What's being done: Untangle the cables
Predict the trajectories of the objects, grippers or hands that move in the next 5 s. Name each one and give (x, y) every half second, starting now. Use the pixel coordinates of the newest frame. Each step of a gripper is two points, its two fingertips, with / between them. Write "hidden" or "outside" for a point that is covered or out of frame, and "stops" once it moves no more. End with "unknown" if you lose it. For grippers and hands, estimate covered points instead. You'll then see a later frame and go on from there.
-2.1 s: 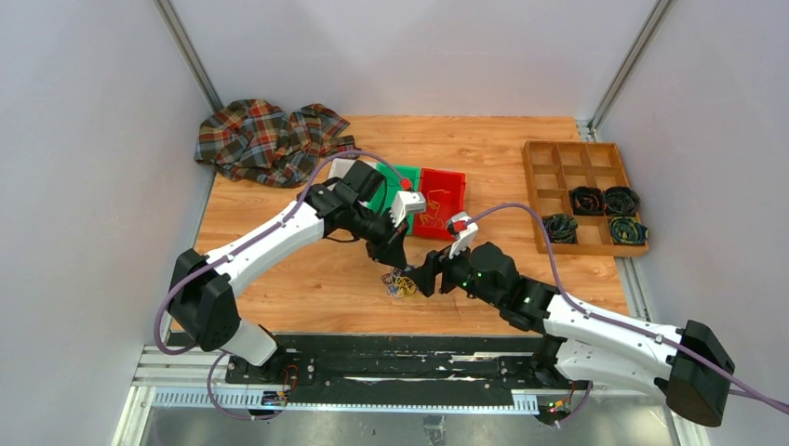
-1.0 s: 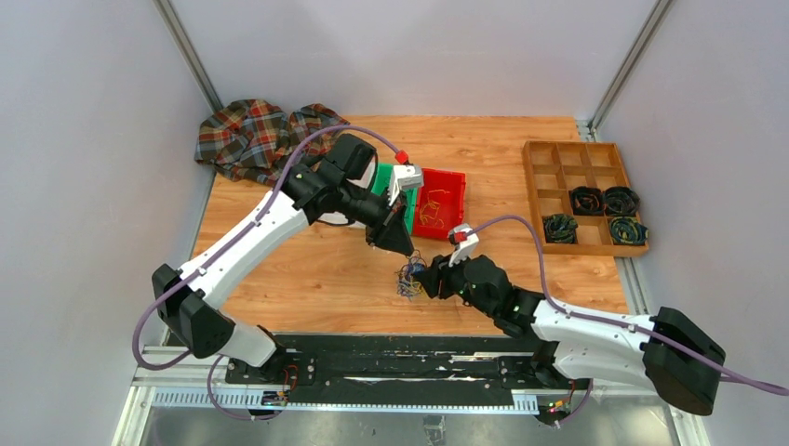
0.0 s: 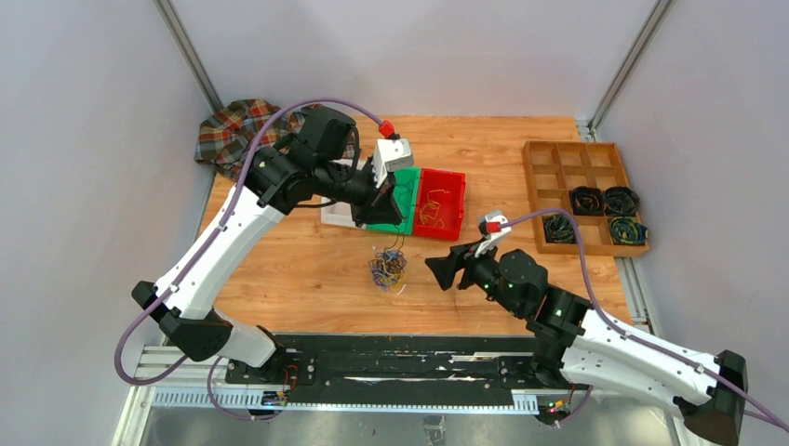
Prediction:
tangled blue and yellow cables: (388, 269) (408, 281) (397, 278) (410, 288) (433, 305) (440, 307) stops
thin dark brown cable: (391, 257) (406, 266) (396, 260) (395, 244) (400, 193) (346, 120) (252, 59) hidden (345, 165) (332, 157) (317, 149)
thin dark brown cable: (388, 269) (408, 281) (397, 277) (410, 286) (433, 302) (440, 305) stops
thin dark brown cable: (388, 269) (408, 281) (397, 277) (410, 286) (433, 302) (440, 305) (441, 307) stops
robot's left gripper: (402, 221)/(402, 221) (402, 223)/(402, 223) (407, 220)/(407, 220) (403, 188)/(403, 188) (369, 112)/(369, 112) (292, 0)/(292, 0) outside outside (288, 84)/(288, 84) (306, 87)/(306, 87) (298, 56)/(298, 56)
robot's right gripper: (426, 259)/(448, 248) (405, 257)/(428, 243) (391, 254)/(412, 241) (385, 262)/(401, 252) (413, 285)/(430, 277) (419, 290)/(438, 281) (421, 291)/(441, 281) (430, 297)/(449, 288) (426, 281)/(448, 269) stops

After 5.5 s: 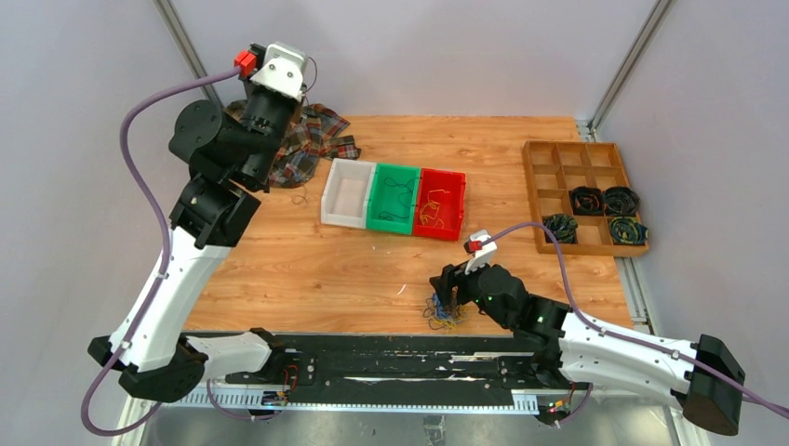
thin dark brown cable: (303, 142) (340, 137) (335, 118) (337, 128) (347, 145) (338, 122) (315, 82) (332, 112) (343, 122) (339, 137) (351, 172)
robot's left gripper: (301, 52)/(301, 52) (317, 49)/(317, 49) outside (337, 46)/(337, 46) (336, 38)/(336, 38) (328, 8)/(328, 8) outside (323, 3)/(323, 3) (330, 27)/(330, 27) (329, 16)/(329, 16) (349, 101)/(349, 101)
robot's right gripper: (431, 278)/(454, 267) (437, 278)/(460, 267) (439, 277)/(463, 267) (439, 278)/(463, 268) (443, 277)/(466, 268) (444, 277)/(468, 268) (445, 277)/(469, 268) (448, 279)/(473, 269) (460, 282)/(486, 271) (471, 281)/(498, 272) (473, 280)/(500, 271)

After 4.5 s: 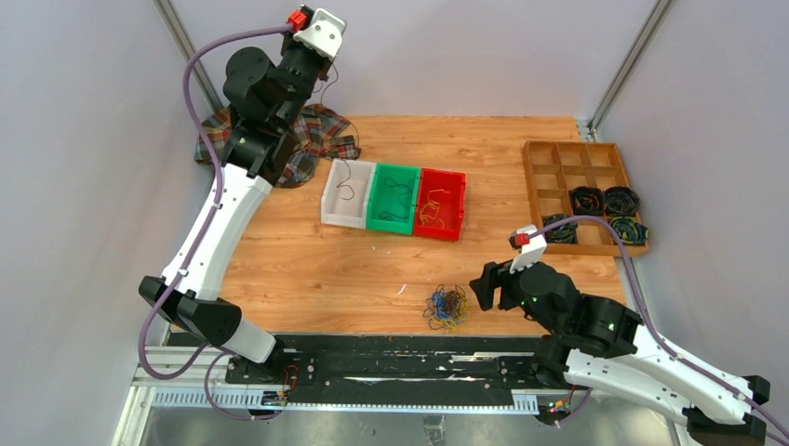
tangled blue and yellow cables: (445, 308) (445, 308) (445, 308) (445, 308) (445, 308) (445, 308) (445, 308) (445, 308) (444, 308) (442, 308) (401, 285)
thin dark brown cable: (339, 138) (352, 176) (353, 189) (350, 191) (349, 196) (349, 202) (348, 206) (348, 205) stops
thin dark brown cable: (448, 306) (448, 306) (448, 306) (448, 306) (448, 306) (448, 306) (448, 306) (448, 306) (448, 306) (445, 306) (404, 280)
thin dark brown cable: (451, 303) (451, 303) (451, 303) (451, 303) (451, 303) (451, 303) (451, 303) (451, 303) (451, 303) (448, 304) (406, 280)
robot's left gripper: (329, 17)/(329, 17) (349, 102)/(349, 102) (351, 136)/(351, 136) (362, 154)/(362, 154) (360, 163)/(360, 163) (352, 181)/(352, 181) (351, 187)/(357, 192) (339, 160)/(362, 185) (339, 180)/(360, 207) (338, 203)/(358, 230) (335, 213)/(354, 241)
robot's right gripper: (471, 281)/(498, 272) (473, 280)/(500, 271) (474, 279)/(501, 270) (473, 279)/(501, 271) (469, 282)/(497, 273) (462, 282)/(489, 274) (458, 280)/(486, 272) (459, 277)/(487, 269) (455, 288)/(482, 279) (448, 305)/(460, 300) (407, 275)/(408, 274)

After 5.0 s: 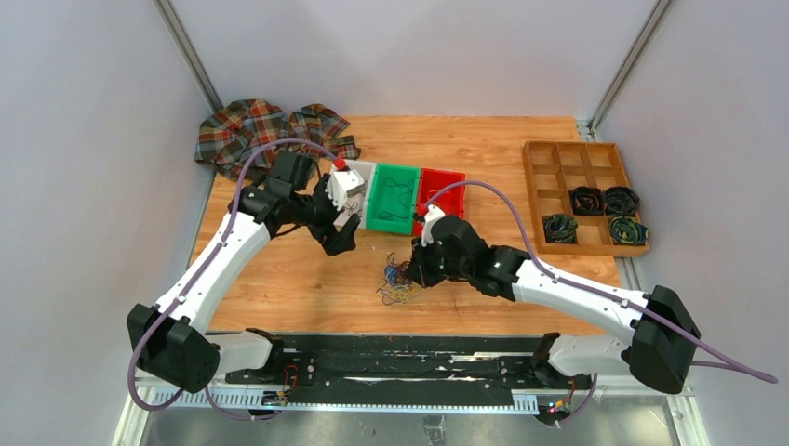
tangled blue and yellow cables: (397, 282) (388, 289) (377, 292) (381, 291) (386, 287) (385, 284) (386, 274) (392, 278) (403, 279) (410, 282) (402, 282)
thin dark brown cable: (399, 277) (391, 283) (381, 286) (382, 283) (385, 278) (384, 272) (383, 264) (381, 263) (378, 244) (383, 223) (377, 219)
thin dark brown cable: (402, 277) (392, 283) (384, 286) (385, 285) (387, 281) (386, 276) (386, 268) (392, 271) (404, 269) (410, 266) (402, 264)
robot's left gripper: (338, 218)/(356, 246) (370, 248)/(375, 274) (377, 258)/(378, 271) (380, 266)/(380, 266) (379, 257)/(379, 257) (380, 250)/(380, 250) (381, 245)/(381, 245) (379, 236)/(379, 236) (362, 182)/(362, 182) (355, 163)/(355, 163) (356, 159)/(356, 159)
robot's right gripper: (405, 275)/(406, 274) (393, 278)/(394, 278) (382, 279)/(383, 279) (386, 281)/(387, 280) (397, 269)/(410, 260) (384, 263)/(399, 251) (377, 244)/(394, 233) (379, 245)/(395, 237) (414, 273)/(429, 267) (429, 277)/(449, 269) (399, 250)/(421, 235)

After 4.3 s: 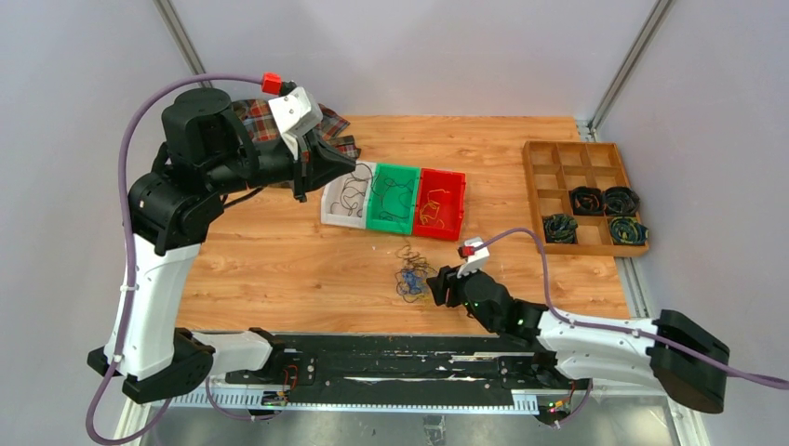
thin dark brown cable: (385, 224) (379, 220) (372, 217) (371, 215) (374, 219) (367, 232) (350, 260) (335, 287) (328, 295) (328, 294) (333, 285)
thin dark brown cable: (413, 266) (405, 264) (396, 262) (394, 262) (399, 264) (393, 268) (382, 278) (381, 278) (381, 279) (382, 279) (378, 269)
robot's left gripper: (356, 165)/(356, 165) (355, 161)/(355, 161) (354, 158)/(354, 158) (329, 133)/(329, 133) (309, 105)/(309, 105) (352, 171)/(352, 171) (308, 231)/(308, 231) (317, 244)/(325, 276) (341, 252)/(345, 275) (349, 263)/(350, 266) (352, 241)/(352, 241)
robot's right gripper: (427, 279)/(444, 272) (422, 264)/(444, 251) (360, 239)/(373, 228) (394, 284)/(401, 280) (420, 291)/(423, 290) (411, 258)/(423, 249) (397, 269)/(407, 261) (397, 276)/(406, 268) (404, 277)/(412, 271) (412, 273)/(418, 269) (381, 265)/(393, 255)

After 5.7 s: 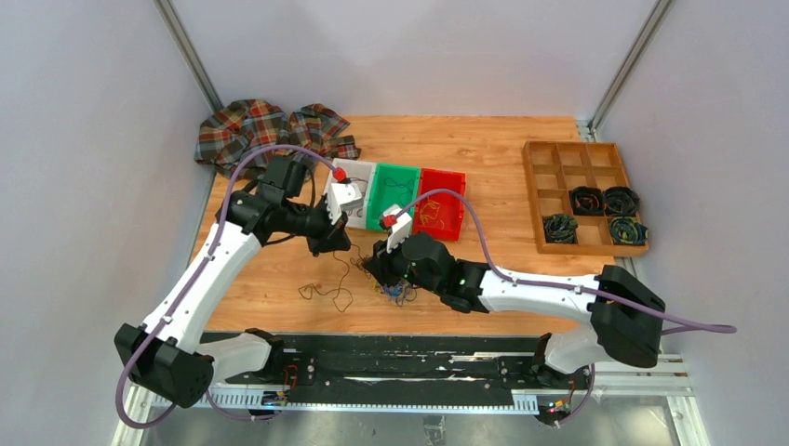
thin dark brown cable: (335, 281) (338, 273) (347, 269) (352, 262) (342, 222) (328, 178) (281, 84) (342, 171) (351, 168) (355, 181) (350, 189)
thin dark brown cable: (377, 270) (380, 266) (390, 266) (392, 270) (418, 273) (435, 273) (451, 279) stops
robot's left gripper: (351, 247)/(351, 247) (349, 236)/(349, 236) (348, 229)/(348, 229) (358, 229)/(358, 229) (328, 169)/(328, 169) (284, 91)/(284, 91) (241, 38)/(241, 38) (313, 93)/(313, 93) (337, 105)/(337, 105) (335, 105)/(335, 105) (341, 132)/(341, 132)
robot's right gripper: (363, 264)/(368, 260) (378, 263)/(379, 263) (406, 265)/(406, 264) (401, 261)/(402, 261) (450, 281)/(451, 281) (468, 289)/(469, 289) (469, 285)/(470, 285) (463, 281)/(464, 281) stops

